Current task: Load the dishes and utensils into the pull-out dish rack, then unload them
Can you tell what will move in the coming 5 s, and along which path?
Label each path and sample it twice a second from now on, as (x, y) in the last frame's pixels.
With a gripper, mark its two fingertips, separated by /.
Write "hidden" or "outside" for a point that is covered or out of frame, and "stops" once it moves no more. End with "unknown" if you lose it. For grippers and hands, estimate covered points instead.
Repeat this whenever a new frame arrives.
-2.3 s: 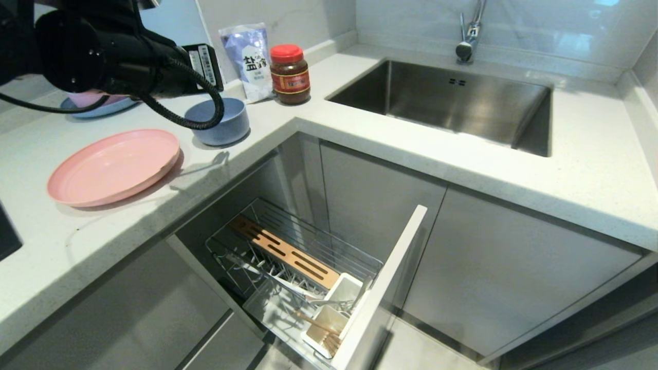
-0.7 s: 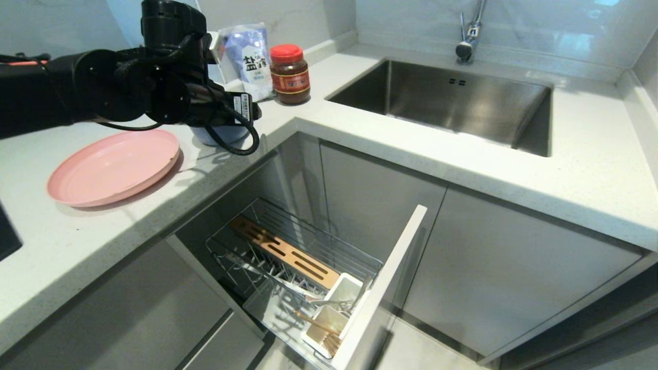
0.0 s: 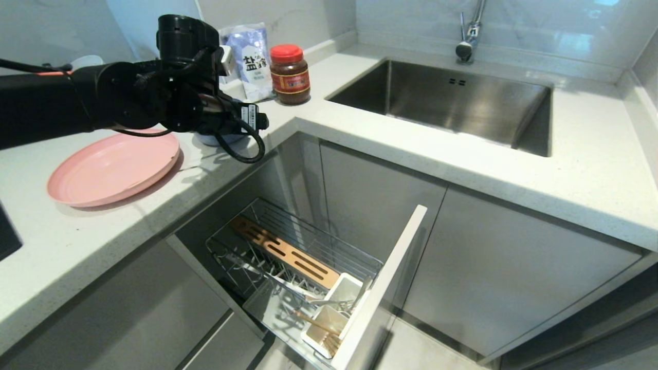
blue bowl: (219, 121) (213, 123) (207, 126) (199, 123) (183, 103) (210, 97) (262, 132) (299, 179) (312, 199) (318, 214) (319, 221)
robot's left gripper: (221, 117)/(271, 124) (232, 120)/(261, 123) (245, 120)/(247, 120) (236, 108)/(238, 108) (220, 79)/(223, 79) (243, 57)/(245, 56) (293, 67)/(295, 65) (312, 147)/(314, 145) (322, 171)/(323, 169) (327, 194)/(328, 193) (328, 207)/(329, 206)

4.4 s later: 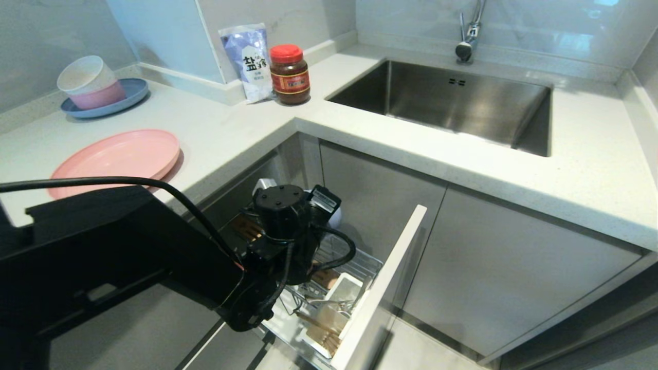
blue bowl: (318, 213) (319, 220) (320, 226) (322, 230) (323, 235) (324, 231) (325, 227) (325, 234) (325, 238) stops
robot's left gripper: (327, 192)/(328, 190) (328, 206)/(329, 205) (329, 208)/(330, 207) (335, 219)/(336, 218) (335, 221)/(336, 220) (333, 209)/(334, 208) (333, 209)/(333, 208) (333, 217)/(333, 216) (333, 220)/(333, 219) (329, 226)/(336, 213) (323, 240)/(340, 217)

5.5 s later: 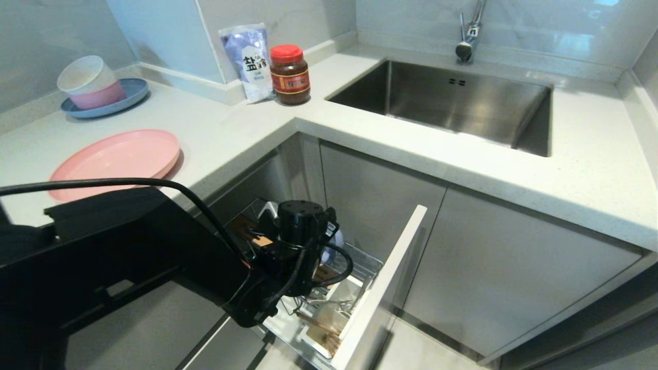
pink plate: (115, 168) (115, 168) (115, 168) (115, 168) (115, 168) (115, 168) (115, 168) (115, 168) (116, 168) (117, 168) (93, 177)
robot's left gripper: (313, 236)/(336, 210) (314, 195)/(315, 195) (245, 113)/(246, 113) (127, 106)/(128, 106) (93, 130)/(94, 130) (102, 152)/(134, 147) (112, 157)/(168, 149) (125, 166)/(186, 157) (131, 170)/(193, 161) (148, 170)/(181, 165) (158, 164)/(164, 163)

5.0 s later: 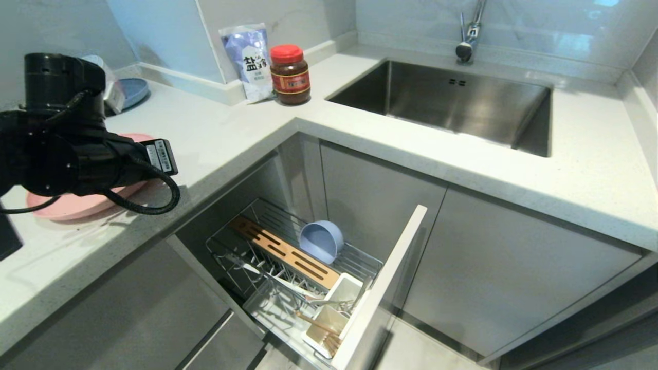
pink plate: (93, 177) (91, 184) (103, 138) (170, 107) (229, 148) (288, 208) (298, 225) (293, 234) (291, 243) (288, 248) (286, 249)
robot's left gripper: (158, 164)/(164, 163) (143, 148)/(146, 147) (122, 77)/(125, 76) (165, 12)/(167, 10) (276, 100)/(278, 99) (311, 168)/(312, 167) (312, 183)/(313, 182) (307, 195)/(308, 194) (306, 208)/(306, 208) (309, 220)/(310, 219) (310, 225)/(311, 224)

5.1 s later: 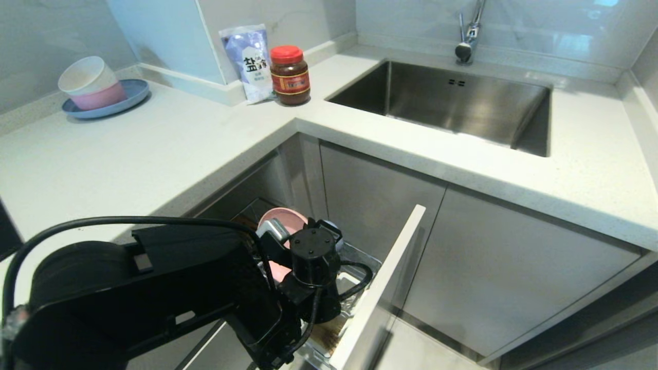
pink plate: (286, 249) (282, 248) (282, 248) (282, 250) (280, 263) stops
robot's left gripper: (310, 226)/(311, 225) (310, 228)/(311, 228) (305, 217)/(306, 216) (297, 215)/(298, 214) (294, 240)/(294, 239) (294, 243)/(296, 240) (286, 248)/(303, 224) (278, 235)/(303, 200) (280, 231)/(306, 193) (286, 238)/(312, 200) (287, 241)/(312, 202)

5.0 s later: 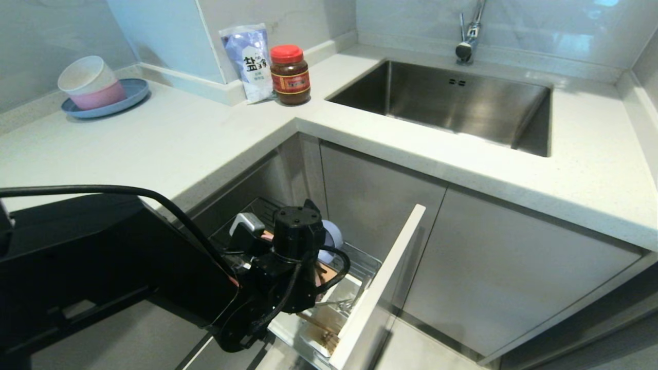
robot's left gripper: (287, 241)/(312, 202) (287, 244)/(312, 205) (284, 255)/(311, 216) (283, 260)/(311, 220) (278, 277)/(308, 238) (268, 269)/(304, 227) (263, 224)/(282, 206) (233, 167)/(234, 166) (159, 114)/(160, 113) (14, 71)/(15, 70) outside

